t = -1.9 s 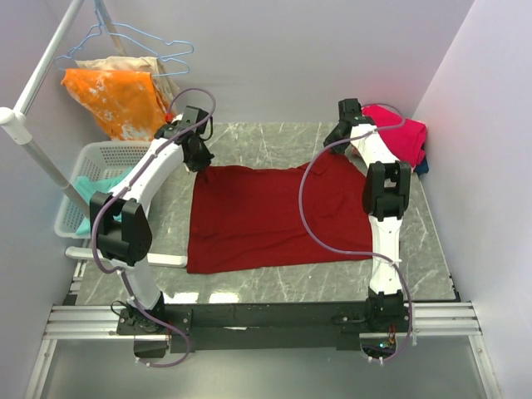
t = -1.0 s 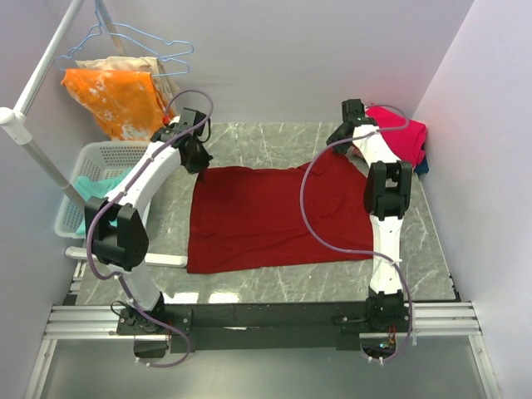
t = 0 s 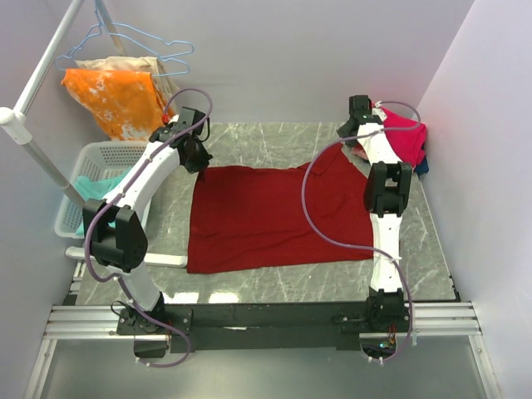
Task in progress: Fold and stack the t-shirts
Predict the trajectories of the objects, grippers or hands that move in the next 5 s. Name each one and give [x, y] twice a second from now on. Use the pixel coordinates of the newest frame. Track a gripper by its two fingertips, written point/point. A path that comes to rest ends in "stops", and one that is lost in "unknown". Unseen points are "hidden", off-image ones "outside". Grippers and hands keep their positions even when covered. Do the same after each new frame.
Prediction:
dark red t-shirt: [287, 214] [287, 213] [287, 213] [287, 213] [287, 212] [287, 213] [287, 217] [287, 219] [287, 223] [288, 227] [289, 229]
robot's left gripper: [204, 167]/[204, 167] [204, 165]/[204, 165] [203, 163]/[203, 163] [203, 163]/[203, 163] [195, 162]/[195, 162] [186, 167]/[186, 167] [186, 172]/[186, 172] [192, 173]/[192, 173] [191, 167]/[191, 167] [190, 195]/[190, 195] [188, 216]/[188, 216]
robot's right gripper: [342, 137]/[347, 143] [341, 143]/[345, 147] [339, 144]/[340, 145] [344, 146]/[344, 146] [349, 143]/[349, 143] [353, 153]/[353, 153] [366, 149]/[366, 149] [373, 162]/[373, 162] [371, 176]/[371, 176] [380, 184]/[380, 184] [383, 194]/[383, 194]

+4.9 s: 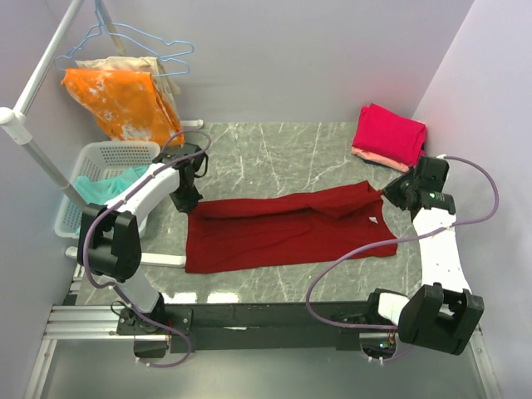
robot's left gripper: [188, 212]/[188, 212] [187, 224]/[187, 224] [176, 232]/[194, 222] [173, 219]/[191, 206] [197, 219]/[216, 210] stops
robot's right gripper: [384, 191]/[384, 191] [381, 203]/[381, 203] [379, 208]/[379, 208] [378, 203]/[382, 209] [337, 230]/[338, 231] [331, 228]/[338, 231] [331, 224]/[337, 227] [333, 220]/[333, 221] [333, 220]/[333, 220] [331, 217]/[332, 218] [330, 223]/[333, 225]

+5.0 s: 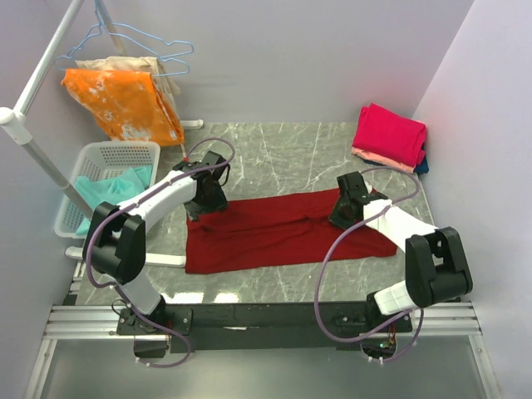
robot's right gripper: [330, 223]/[333, 225] [330, 220]/[333, 222] [331, 223]/[334, 224] [331, 225]/[333, 226] [333, 223]/[333, 223] [331, 219]/[331, 219] [318, 240]/[318, 240] [317, 244]/[322, 246] [351, 206]/[358, 210] [360, 207]/[366, 211] [362, 207]/[362, 207]

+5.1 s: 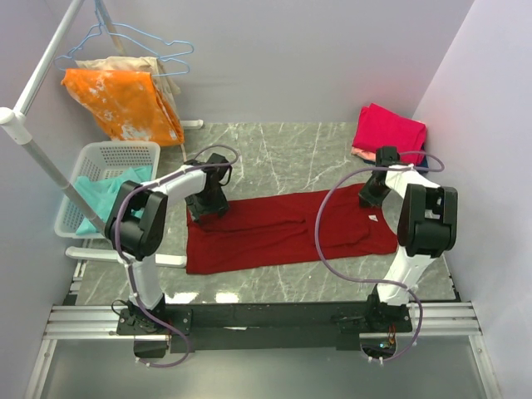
dark red t-shirt: [289, 229] [289, 228] [289, 227] [289, 226] [289, 226] [289, 226] [289, 226] [287, 223] [283, 218] [283, 224] [283, 229]
robot's left gripper: [200, 223]/[219, 217] [200, 219]/[219, 213] [199, 218]/[218, 212] [195, 216]/[214, 209] [190, 217]/[209, 210] [187, 204]/[207, 197] [195, 222]/[216, 219] [192, 236]/[213, 234] [192, 240]/[215, 238] [201, 253]/[224, 255] [213, 263]/[235, 269]
robot's right gripper: [362, 206]/[362, 206] [363, 191]/[364, 192] [365, 195]/[374, 202] [349, 205]/[356, 210] [349, 225]/[354, 228] [355, 212]/[362, 217] [350, 204]/[360, 211] [348, 197]/[358, 202] [338, 181]/[347, 184] [331, 169]/[338, 173] [322, 160]/[328, 163]

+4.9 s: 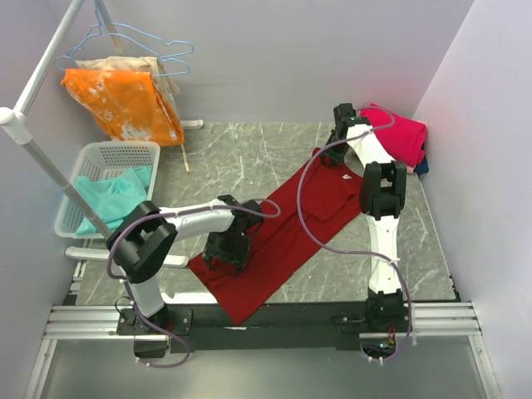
dark red t-shirt: [283, 229] [283, 229] [283, 229] [282, 229] [273, 224] [263, 217] [253, 208] [249, 204] stops
robot's left gripper: [211, 267]/[233, 273] [254, 191]/[279, 196] [289, 187]/[310, 195] [311, 193]/[329, 201] [305, 185]/[325, 192] [259, 163]/[279, 161] [244, 157]/[266, 153] [226, 145]/[252, 141] [193, 215]/[221, 213] [203, 237]/[231, 239] [214, 261]/[241, 267]
robot's right gripper: [322, 163]/[327, 165] [354, 124]/[367, 134] [357, 194]/[367, 202] [349, 217]/[358, 223] [345, 218]/[353, 224] [330, 227]/[337, 231] [304, 233]/[311, 234] [269, 256]/[274, 255] [272, 270]/[272, 270] [275, 278]/[275, 278] [277, 280]/[277, 280]

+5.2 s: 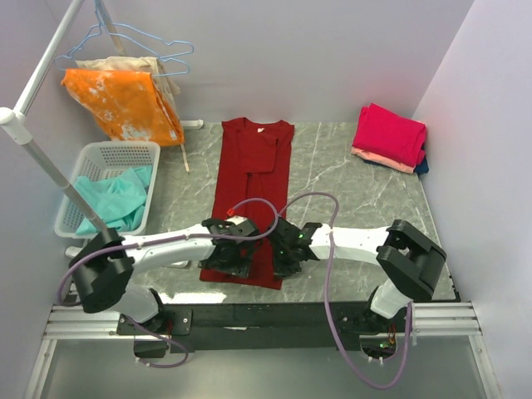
robot's left gripper: [211, 268]/[239, 275] [226, 277]/[255, 282] [232, 274]/[261, 277] [214, 259]/[244, 253] [198, 258]/[226, 248] [199, 264]/[227, 256] [200, 267]/[228, 258] [202, 281]/[223, 273] [212, 289]/[230, 283] [216, 289]/[229, 283] [221, 288]/[226, 286]
robot's right gripper: [278, 280]/[278, 280] [284, 281]/[284, 281] [291, 280]/[291, 280] [290, 260]/[293, 260] [256, 267]/[256, 267] [268, 289]/[268, 289] [267, 287]/[267, 287] [282, 277]/[293, 276] [299, 277]/[313, 279] [292, 282]/[304, 283] [289, 284]/[295, 285]

